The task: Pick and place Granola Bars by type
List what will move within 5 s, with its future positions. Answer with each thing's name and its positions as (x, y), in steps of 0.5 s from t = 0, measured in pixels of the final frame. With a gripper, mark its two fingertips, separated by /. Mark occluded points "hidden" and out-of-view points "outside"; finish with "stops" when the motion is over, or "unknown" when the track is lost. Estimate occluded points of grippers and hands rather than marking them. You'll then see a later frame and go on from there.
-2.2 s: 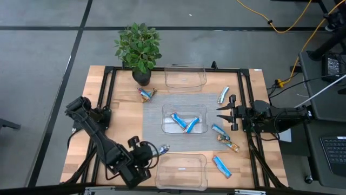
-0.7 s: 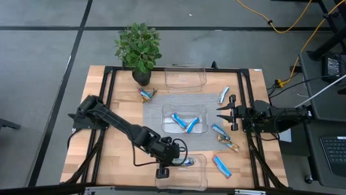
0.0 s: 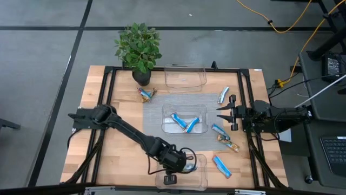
robot's left gripper: (177, 170)/(177, 171) (176, 169)/(176, 170) (175, 169)/(175, 173) (180, 160)/(181, 165) (171, 127)/(174, 132) (149, 103)/(153, 106) (140, 98)/(144, 100) (140, 91)/(145, 92) (138, 89)/(145, 91) (138, 91)/(144, 93) (140, 93)/(146, 94)

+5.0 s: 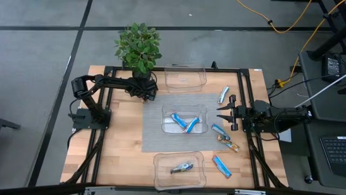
blue granola bar: hidden hidden hidden (148, 96) (154, 90) (157, 89) (177, 80) (188, 69) (187, 70) stops
robot's left gripper: (140, 93)/(146, 94) (144, 95)/(144, 95) (145, 97)/(145, 97) (146, 95)/(146, 95) (152, 87)/(152, 87) (156, 85)/(156, 85) (175, 76)/(175, 76) (186, 65)/(186, 65) (184, 67)/(184, 67) (184, 68)/(184, 68) (182, 69)/(182, 69)

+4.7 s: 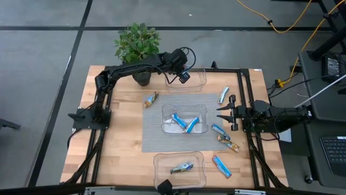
blue granola bar: (185, 72) (184, 73) (187, 82) (190, 91) (189, 101) (185, 113) (183, 120) (182, 122) stops
robot's left gripper: (183, 68)/(183, 68) (182, 69)/(182, 69) (183, 74)/(183, 74) (189, 83)/(189, 83) (190, 103)/(190, 103) (187, 113)/(187, 113) (185, 117)/(185, 117) (183, 117)/(183, 119) (172, 107)/(173, 112) (160, 99)/(162, 104) (152, 101)/(156, 104)

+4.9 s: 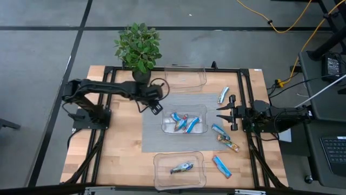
gold and blue granola bar: hidden hidden (151, 100) (151, 100) (152, 100) (155, 98) (161, 92) (167, 83) (175, 77) (183, 74) (186, 74)
robot's left gripper: (154, 100)/(157, 104) (146, 100)/(151, 103) (144, 100)/(151, 105) (145, 105)/(150, 108) (148, 106)/(149, 106) (152, 105)/(153, 105) (156, 99)/(156, 99) (161, 89)/(161, 89) (167, 86)/(167, 86) (181, 77)/(181, 77) (181, 79)/(181, 79)

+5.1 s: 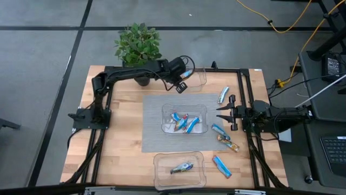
gold and blue granola bar: (185, 75) (183, 77) (177, 82) hidden hidden (177, 83) stops
robot's left gripper: (181, 80)/(181, 80) (180, 82)/(180, 82) (178, 80)/(179, 81) (188, 85)/(189, 88) (179, 84)/(181, 88) (164, 91)/(165, 95) (155, 97)/(155, 100) (154, 98)/(154, 101) (147, 101)/(147, 104) (145, 105)/(146, 108) (144, 106)/(145, 109)
robot's right gripper: (216, 115)/(216, 110) (217, 115)/(216, 110) (216, 115)/(216, 110) (217, 115)/(216, 110) (217, 115)/(217, 109) (221, 112)/(220, 106) (233, 108)/(232, 102) (232, 118)/(230, 113) (226, 115)/(224, 110) (225, 111)/(224, 105) (226, 112)/(224, 106)

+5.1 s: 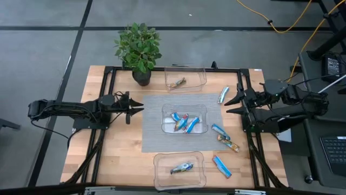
robot's left gripper: (144, 105)/(144, 109) (136, 98)/(136, 102) (132, 96)/(132, 100) (138, 103)/(139, 107) (139, 113)/(139, 116) stops
robot's right gripper: (226, 112)/(224, 106) (225, 111)/(224, 106) (218, 105)/(219, 100) (217, 102)/(218, 97) (217, 102)/(218, 97) (216, 101)/(217, 96) (215, 94)/(218, 91) (221, 86)/(226, 85) (217, 90)/(225, 88) (219, 94)/(229, 93) (219, 96)/(227, 96)

